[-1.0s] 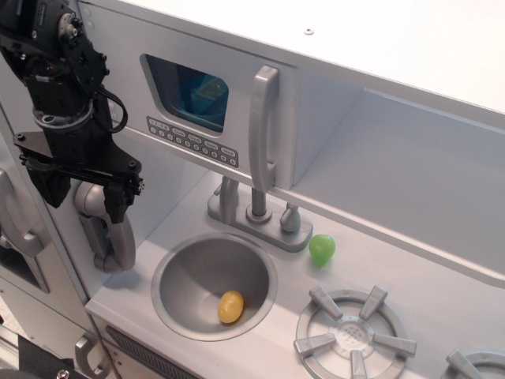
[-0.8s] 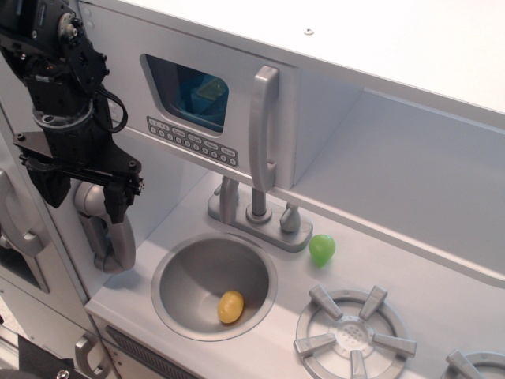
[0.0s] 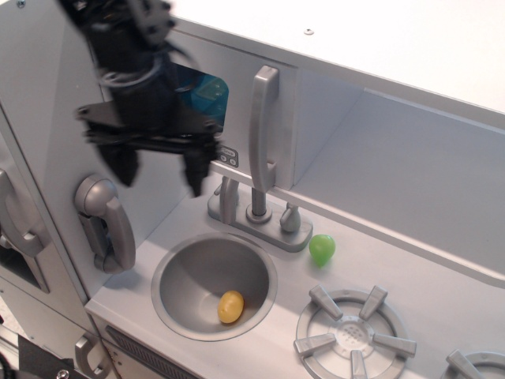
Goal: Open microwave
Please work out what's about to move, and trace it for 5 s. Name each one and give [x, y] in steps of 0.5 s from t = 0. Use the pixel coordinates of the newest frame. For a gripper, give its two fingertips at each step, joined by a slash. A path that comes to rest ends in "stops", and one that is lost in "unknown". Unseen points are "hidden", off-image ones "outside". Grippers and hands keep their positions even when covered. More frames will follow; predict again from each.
white microwave door with gray handle: [196, 97] [196, 97] [196, 97] [195, 98] [193, 100] [178, 117] [168, 125] [168, 125] [168, 125] [155, 130] [88, 158]
black robot gripper: [128, 186]/[196, 196] [197, 165]/[266, 179] [217, 135]/[283, 148] [227, 126]/[277, 137] [238, 134]/[261, 141] [184, 165]/[214, 176] [108, 201]/[176, 227] [212, 231]/[287, 257] [285, 160]/[358, 174] [221, 138]/[285, 152] [133, 170]/[192, 191]

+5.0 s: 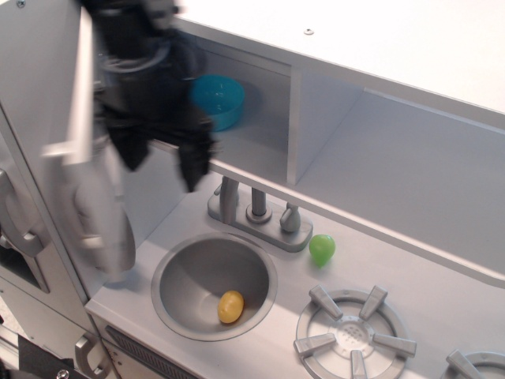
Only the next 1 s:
white microwave door with gray handle: [88, 158] [53, 158] [46, 158]
black robot gripper: [133, 170]/[192, 191] [79, 183]/[138, 202] [99, 153]/[164, 167]

